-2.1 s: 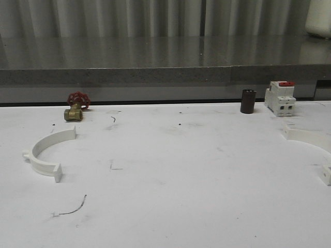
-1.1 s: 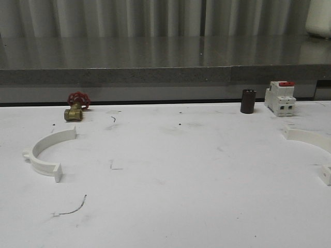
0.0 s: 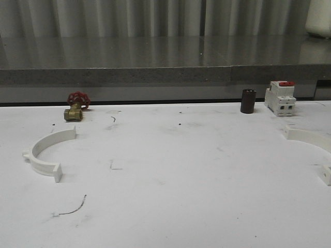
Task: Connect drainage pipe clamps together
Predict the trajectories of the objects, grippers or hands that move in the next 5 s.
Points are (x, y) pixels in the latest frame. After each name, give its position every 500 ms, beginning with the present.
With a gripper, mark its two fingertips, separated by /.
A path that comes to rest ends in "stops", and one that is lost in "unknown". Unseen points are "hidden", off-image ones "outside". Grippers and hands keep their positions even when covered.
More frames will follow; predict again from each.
white half-ring pipe clamp: (49, 153) (49, 153) (49, 153) (49, 153) (50, 153) (52, 153) (115, 120) (154, 134) (156, 144) (157, 149) (157, 152)
robot's left gripper: outside outside outside/(10, 109) (3, 150)/(35, 150) (21, 160)/(37, 160) (30, 157)/(39, 157) (99, 117)/(107, 117) (138, 136)/(147, 137) (136, 148)/(145, 148) (136, 149)/(145, 149) (132, 150)/(149, 150)

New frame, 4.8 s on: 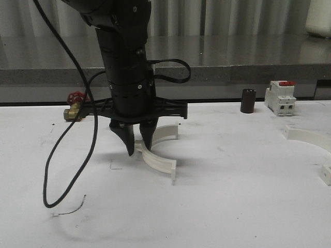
white half-ring pipe clamp: (319, 153) (319, 153) (319, 153) (319, 153) (319, 153) (319, 153) (319, 153) (319, 153) (320, 152) (319, 147) (260, 98)
robot's left gripper: (135, 150)/(147, 150) (133, 146)/(151, 147) (110, 38)/(127, 39) outside outside stops
robot's right gripper: outside outside outside outside outside outside outside outside outside outside (282, 99)/(297, 101)

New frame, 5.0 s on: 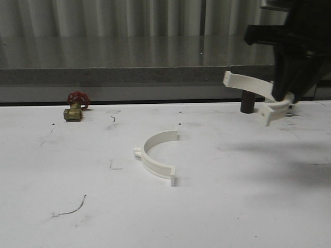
white half-ring pipe clamp: (261, 98) (213, 99) (205, 124) (202, 142) (199, 153) (197, 153) (197, 156) stops
robot's right gripper: (283, 100)/(298, 101) (229, 92)/(244, 92) (216, 119)/(231, 119) (213, 136)/(226, 135) (210, 147)/(223, 147) (207, 145)/(220, 145) (202, 144)/(222, 144) (207, 98)/(230, 98) (297, 15)/(325, 10) outside outside

